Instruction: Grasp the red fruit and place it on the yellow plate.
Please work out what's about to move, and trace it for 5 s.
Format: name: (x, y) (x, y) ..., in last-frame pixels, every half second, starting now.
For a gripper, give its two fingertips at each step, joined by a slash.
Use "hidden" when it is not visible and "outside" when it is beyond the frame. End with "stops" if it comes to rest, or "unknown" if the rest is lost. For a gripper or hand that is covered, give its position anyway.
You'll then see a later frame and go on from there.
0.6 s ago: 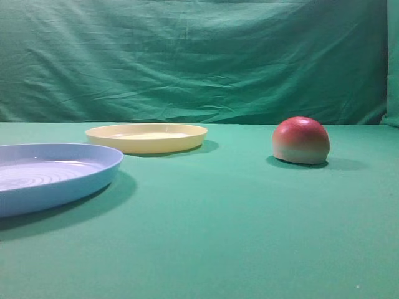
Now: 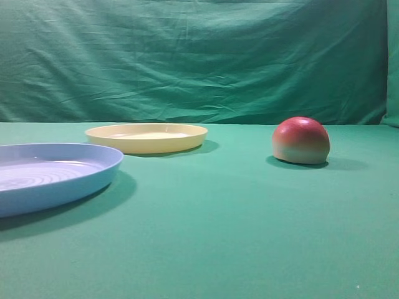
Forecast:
red fruit: (300, 141) (300, 141) (300, 141) (300, 141) (300, 141) (300, 141) (300, 141) (277, 111) (248, 76) (174, 73) (154, 116)
black robot gripper: outside outside outside outside outside outside (274, 96)/(335, 103) (254, 91)/(305, 91) (229, 86)/(269, 77) (153, 83)/(191, 75) (131, 96)/(170, 90)

